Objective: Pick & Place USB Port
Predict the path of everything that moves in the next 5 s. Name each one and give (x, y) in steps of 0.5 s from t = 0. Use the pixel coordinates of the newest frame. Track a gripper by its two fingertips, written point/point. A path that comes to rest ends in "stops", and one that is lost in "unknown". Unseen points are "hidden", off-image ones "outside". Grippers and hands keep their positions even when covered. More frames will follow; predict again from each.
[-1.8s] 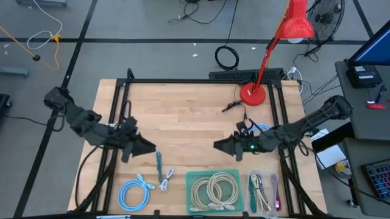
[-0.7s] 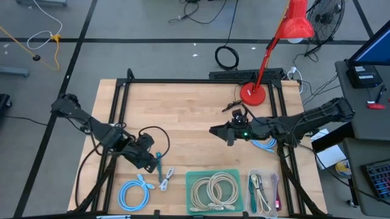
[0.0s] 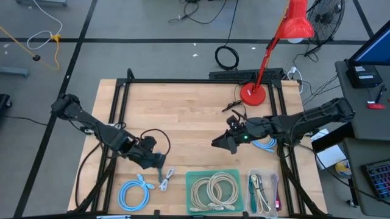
teal bundled USB cable: (159, 167) (159, 167) (159, 167) (160, 168) (160, 168) (168, 162) (181, 149) (192, 142) (198, 142) (205, 145) (205, 146)
robot's left gripper: (157, 163)/(161, 164) (153, 168)/(158, 168) (155, 169)/(160, 170) (157, 166)/(162, 168) (156, 167)/(161, 168) (160, 165)/(160, 165) (177, 148)/(177, 148) (190, 142)/(190, 142) (195, 142)/(195, 142) (203, 145)/(203, 145) (203, 145)/(203, 145)
robot's right gripper: (211, 144)/(212, 142) (213, 150)/(214, 148) (215, 154)/(216, 151) (215, 154)/(216, 151) (215, 154)/(215, 151) (215, 154)/(215, 151) (215, 154)/(215, 151) (207, 147)/(206, 144) (203, 148)/(202, 145) stops

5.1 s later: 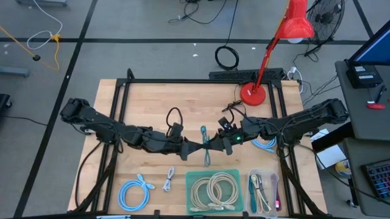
teal bundled USB cable: (205, 146) (212, 158) (231, 173) (250, 185) (263, 194) stops
robot's left gripper: (203, 146)/(203, 146) (181, 138)/(183, 139) (169, 142)/(171, 143) (163, 154)/(164, 156) (160, 160)/(161, 162) (160, 162)/(161, 164) (160, 161)/(161, 163) (161, 160)/(162, 162) (161, 180)/(161, 182) (125, 194)/(125, 196) (131, 176)/(131, 179)
robot's right gripper: (203, 147)/(202, 146) (206, 159)/(206, 158) (228, 176)/(228, 175) (253, 183)/(254, 183) (262, 195)/(263, 195) (271, 194)/(272, 194) (269, 195)/(274, 193) (235, 194)/(240, 193) (210, 171)/(210, 168) (203, 159)/(204, 156) (202, 163)/(201, 160)

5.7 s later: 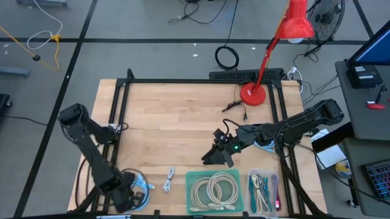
light blue coiled cable: (135, 193) (135, 193) (135, 193) (139, 183) (145, 167) (158, 156) (175, 153) (178, 148) (181, 147) (185, 147) (187, 146)
robot's left gripper: (124, 200)/(126, 201) (120, 200)/(125, 202) (116, 190)/(126, 192) (122, 189)/(124, 189) (127, 163)/(128, 164) (148, 143)/(148, 143) (175, 134)/(175, 134) (180, 129)/(180, 130) (182, 131)/(182, 131) (188, 132)/(188, 133) (189, 130)/(189, 130)
robot's right gripper: (203, 163)/(202, 159) (203, 163)/(202, 160) (205, 167)/(203, 164) (205, 169)/(204, 165) (205, 167)/(204, 164) (201, 157)/(200, 156) (198, 144)/(198, 146) (194, 141)/(194, 142) (190, 136)/(190, 138) stops

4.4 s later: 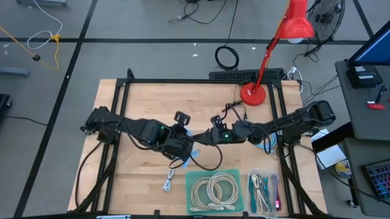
light blue coiled cable: (185, 147) (187, 146) (188, 146) (185, 144) (190, 141) (199, 146) (202, 145) (206, 143) (203, 142) (201, 141) (200, 140)
robot's left gripper: (186, 131)/(186, 131) (189, 129)/(189, 130) (190, 130)/(190, 131) (168, 106)/(170, 112) (157, 110)/(158, 114) (177, 132)/(172, 133) (180, 132)/(176, 132) (181, 129)/(178, 130) (179, 130)/(176, 130) (184, 130)/(176, 130) (186, 132)/(175, 131)
robot's right gripper: (191, 137)/(190, 138) (190, 137)/(191, 139) (191, 140)/(191, 140) (191, 140)/(191, 140) (204, 140)/(202, 140) (214, 144)/(211, 144) (220, 142)/(217, 142) (223, 141)/(220, 140) (219, 142)/(216, 141) (217, 141)/(214, 140) (215, 139)/(213, 139)

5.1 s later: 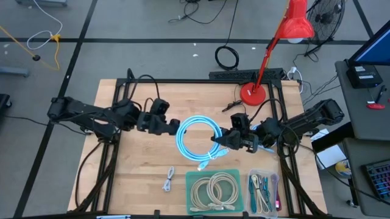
light blue coiled cable: (199, 140) (197, 139) (194, 136) (188, 150) (191, 176) (205, 190) (207, 192) (209, 194) (205, 195) (202, 194) (201, 193)
robot's left gripper: (185, 132)/(174, 131) (189, 142)/(181, 143) (184, 137)/(183, 137) (175, 146)/(175, 146) (182, 177)/(182, 178) (202, 195)/(202, 196) (207, 195)/(207, 196) (205, 196)/(205, 196) (200, 197)/(200, 198) (195, 195)/(196, 196) (194, 191)/(195, 192)
robot's right gripper: (215, 139)/(213, 139) (209, 138)/(207, 137) (208, 138)/(206, 138) (221, 138)/(212, 137) (219, 132)/(213, 129) (221, 147)/(214, 145) (223, 165)/(217, 161) (226, 169)/(219, 166) (225, 169)/(218, 165) (223, 168)/(217, 164) (222, 166)/(217, 162)

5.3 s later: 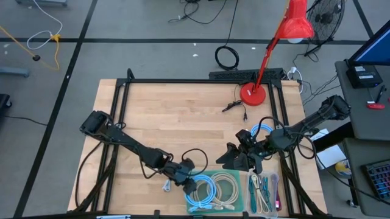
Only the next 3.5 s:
robot's left gripper: (192, 186)/(196, 190) (193, 187)/(196, 190) (204, 187)/(204, 188) (199, 187)/(199, 188) (198, 184)/(200, 186) (196, 181)/(198, 183) stops
robot's right gripper: (222, 166)/(217, 162) (221, 165)/(216, 161) (219, 164)/(214, 160) (219, 164)/(214, 160) (218, 163)/(214, 159) (217, 161)/(213, 157) stops

